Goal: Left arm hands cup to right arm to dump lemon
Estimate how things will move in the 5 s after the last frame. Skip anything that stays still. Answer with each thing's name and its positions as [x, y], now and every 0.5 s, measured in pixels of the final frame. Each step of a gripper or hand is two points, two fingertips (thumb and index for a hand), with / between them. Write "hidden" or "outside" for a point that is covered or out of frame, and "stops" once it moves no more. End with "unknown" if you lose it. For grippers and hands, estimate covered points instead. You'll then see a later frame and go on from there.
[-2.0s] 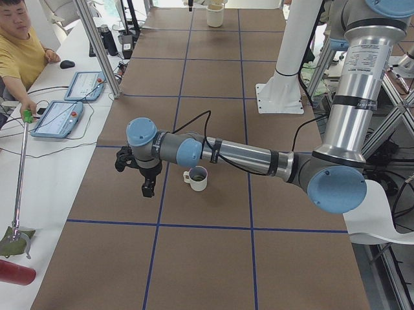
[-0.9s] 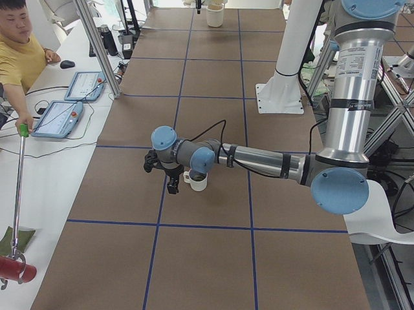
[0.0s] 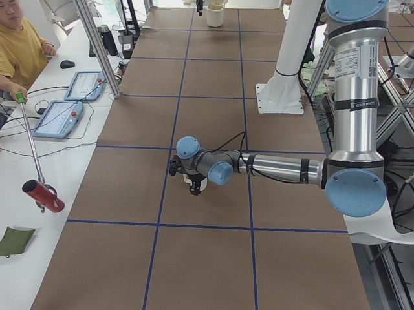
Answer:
white mug: [197, 179] [195, 164] [191, 141] [183, 101] [181, 82] [179, 65] [176, 62] [173, 59] [174, 57] [178, 57] [182, 57]
red bottle: [43, 196] [58, 163] [66, 136] [60, 122] [66, 98] [69, 75] [54, 65] [38, 56] [31, 53] [30, 56] [28, 59]
green-handled reacher tool: [35, 152] [32, 129] [27, 112] [20, 108] [23, 98] [27, 92] [34, 113] [42, 133] [45, 142] stops
hand on the left: [25, 94]/[23, 101] outside outside outside outside outside outside [38, 83]/[36, 96] [37, 78]/[36, 90] [36, 69]/[37, 79] [34, 61]/[37, 68]
hand on the right: [44, 52]/[50, 54] [41, 45]/[45, 48] [41, 58]/[48, 60] [48, 106]/[68, 105] [53, 83]/[69, 83] [55, 62]/[68, 62] [42, 52]/[53, 55] [30, 42]/[39, 48] [24, 39]/[31, 46] [21, 42]/[28, 48] [18, 46]/[25, 49]
robot's left gripper: [198, 192]/[203, 178] [199, 180]/[200, 177] [188, 146]/[188, 145] [185, 103]/[185, 102] [186, 82]/[186, 81] [184, 64]/[183, 64] [179, 57]/[178, 57] [177, 56]/[176, 56] [178, 54]/[178, 54] [184, 56]/[184, 56] [187, 56]/[187, 56]
robot's right gripper: [200, 17]/[199, 13] [200, 17]/[199, 13] [199, 16]/[197, 13] [194, 17]/[192, 14] [187, 20]/[184, 17] [183, 29]/[178, 25] [183, 41]/[179, 35] [187, 52]/[183, 45] [193, 59]/[188, 52] stops

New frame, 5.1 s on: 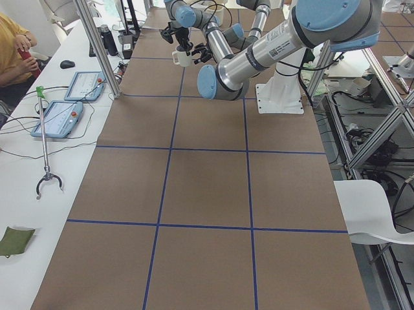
white mug: [183, 57] [186, 57] [188, 57] [189, 57] [189, 56] [190, 51] [191, 39] [193, 27] [201, 11] hidden hidden
red bottle: [28, 59] [29, 58] [30, 57] [21, 49] [12, 40] [5, 33] [3, 27] [1, 20] [1, 14] [1, 11] hidden
hand on the left: [34, 58]/[38, 65] [35, 59]/[40, 65] [37, 60]/[42, 65] [24, 47]/[28, 52] [11, 34]/[14, 39] [4, 26]/[6, 31] outside outside outside outside outside
hand on the right: [17, 46]/[24, 50] [19, 45]/[27, 47] [21, 44]/[30, 45] [27, 50]/[35, 51] [33, 57]/[41, 57] [36, 61]/[44, 61] stops
robot's left gripper: [189, 56]/[188, 55] [192, 55]/[192, 55] [194, 55]/[194, 55] [195, 55]/[195, 55] [196, 55]/[196, 54] [196, 51]/[191, 46] [187, 45]/[178, 36] [182, 48]/[173, 39] [180, 51]/[171, 42] stops
robot's right gripper: [193, 61]/[189, 54] [191, 61]/[188, 53] [191, 60]/[188, 53] [191, 61]/[187, 53] [191, 61]/[187, 54] [190, 60]/[187, 54] [191, 52]/[187, 47] [190, 34]/[189, 31] [200, 15]/[199, 15] [206, 6]/[206, 10] outside/[209, 7]

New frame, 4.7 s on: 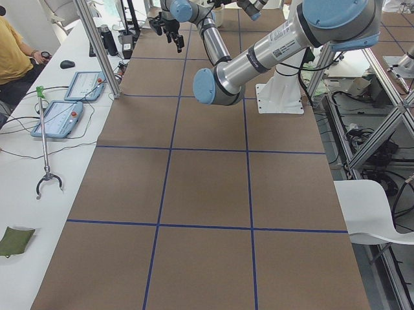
red bottle: [1, 10] hidden hidden hidden hidden hidden hidden hidden hidden [6, 30] [17, 52]
hand on the right: [38, 61]/[47, 61] [38, 61]/[47, 61] [38, 61]/[47, 61] [38, 61]/[47, 61] [38, 61]/[47, 61] [38, 61]/[47, 61] [38, 61]/[47, 61] [38, 62]/[47, 62] [39, 62]/[47, 62] [33, 56]/[42, 57] [20, 42]/[29, 44]
robot's right gripper: [207, 3]/[207, 8] outside/[209, 7] outside/[209, 7] outside/[210, 5] outside/[212, 3] outside/[211, 2] outside/[205, 6] outside/[193, 10] [176, 10]/[180, 23] [180, 37]/[184, 44] [183, 57]/[185, 56]

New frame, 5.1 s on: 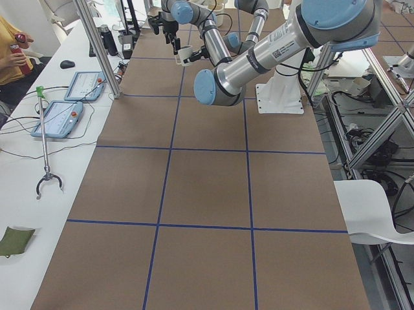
white mug: [185, 56] [184, 57] [183, 59] [182, 60] [183, 60] [184, 60] [185, 60] [185, 60] [186, 59] [186, 59] [184, 68]
red bottle: [20, 59] [22, 59] [24, 60] [28, 57] [44, 33] [53, 19] hidden hidden hidden hidden hidden
hand on the left: [17, 54]/[25, 56] [20, 54]/[27, 56] [23, 56]/[30, 58] [26, 55]/[33, 57] [32, 46]/[39, 48] [36, 45]/[43, 47] [38, 56]/[44, 58] [40, 67]/[46, 69] stops
hand on the right: [16, 38]/[26, 41] [17, 40]/[26, 43] [17, 43]/[25, 46] [21, 44]/[28, 47] [41, 33]/[48, 32] [56, 28]/[62, 24] [64, 30]/[71, 26] [71, 33]/[79, 28] stops
robot's left gripper: [175, 55]/[169, 44] [181, 57]/[175, 48] [185, 58]/[181, 50] [191, 60]/[187, 54] [191, 59]/[189, 55] [191, 59]/[189, 56] [191, 59]/[189, 57] [190, 59]/[189, 57] [190, 58]/[190, 58] [190, 56]/[189, 56] [185, 52]/[185, 52]
robot's right gripper: [182, 60]/[184, 57] [181, 65]/[182, 58] [180, 66]/[181, 59] [180, 65]/[181, 58] [182, 66]/[183, 59] [183, 66]/[184, 59] [183, 66]/[184, 58] [183, 65]/[184, 58] [183, 65]/[184, 58] [185, 67]/[187, 59] [187, 71]/[188, 62]

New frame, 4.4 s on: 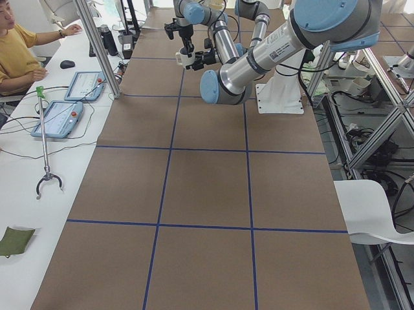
white mug: [186, 58] [184, 67] [182, 76] [182, 105] [184, 136] [187, 162] [190, 171] stops
hand on the left: [41, 69]/[47, 71] [41, 69]/[47, 71] [41, 68]/[47, 70] [44, 61]/[49, 63] [44, 56]/[50, 58] [42, 56]/[49, 58] [42, 56]/[48, 59] [38, 49]/[43, 54] [35, 47]/[39, 51] [34, 50]/[36, 51] [32, 53]/[33, 50]
hand on the right: [74, 34]/[82, 30] [73, 34]/[81, 30] [73, 35]/[80, 31] [57, 50]/[64, 46] [47, 59]/[53, 56] [45, 61]/[52, 57] [40, 59]/[48, 58] [30, 54]/[36, 52] [24, 52]/[29, 49] stops
robot's left gripper: [190, 57]/[190, 57] [186, 52]/[186, 52] [183, 70]/[183, 69] [183, 107]/[183, 106] [182, 144]/[182, 143] [186, 169]/[186, 168] [189, 176]/[190, 173] [183, 184]/[187, 167] [174, 192]/[179, 173] [167, 190]/[171, 170] [163, 186]/[168, 167]
robot's right gripper: [185, 67]/[186, 59] [187, 71]/[188, 62] [181, 67]/[182, 58] [177, 55]/[176, 48] [173, 39]/[171, 32] [177, 18]/[174, 11] [190, 13]/[185, 6] [195, 13]/[191, 8] [199, 12]/[196, 7] stops

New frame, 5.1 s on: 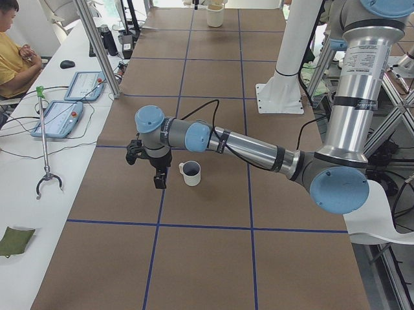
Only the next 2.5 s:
hand on the left: [32, 54]/[32, 50] [31, 50]/[33, 49] [31, 47]/[34, 48] [29, 42]/[34, 45] [16, 31]/[22, 34] [9, 25]/[15, 28]
hand on the right: [23, 54]/[30, 52] [25, 54]/[31, 53] [27, 54]/[33, 53] [29, 54]/[35, 54] [37, 60]/[44, 59] [41, 63]/[49, 63]

